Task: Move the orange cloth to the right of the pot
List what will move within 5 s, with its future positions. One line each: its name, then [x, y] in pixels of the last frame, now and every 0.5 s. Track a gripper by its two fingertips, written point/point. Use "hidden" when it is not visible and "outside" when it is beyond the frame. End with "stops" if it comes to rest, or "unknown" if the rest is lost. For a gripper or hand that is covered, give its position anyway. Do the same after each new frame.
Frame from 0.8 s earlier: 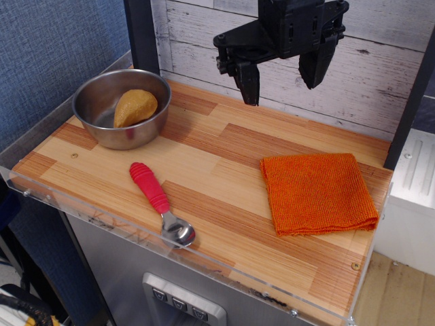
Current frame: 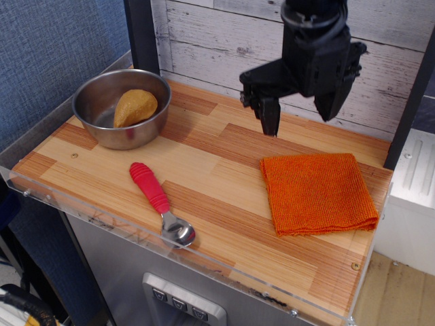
orange cloth: [317, 194] [317, 194] [317, 194] [317, 193] [313, 190] [300, 176] [285, 158] [248, 147] [227, 145] [220, 145] [220, 145]
black robot gripper: [271, 135]/[328, 120] [278, 171]/[331, 159] [280, 190]/[330, 181] [282, 199]/[329, 188] [280, 199]/[324, 187] [269, 186]/[309, 174] [256, 168]/[293, 155] [220, 157]/[256, 143] [200, 156]/[235, 142] [192, 146]/[228, 132] [181, 101]/[223, 84]

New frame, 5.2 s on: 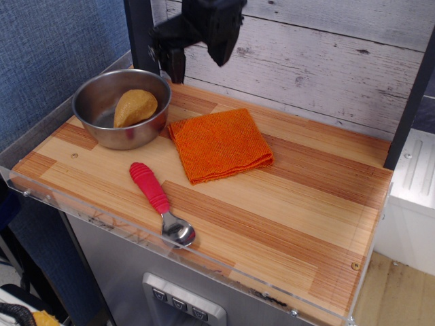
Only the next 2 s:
black robot gripper: [177, 83]/[221, 65] [177, 55]/[224, 36] [177, 50]/[225, 30] stops

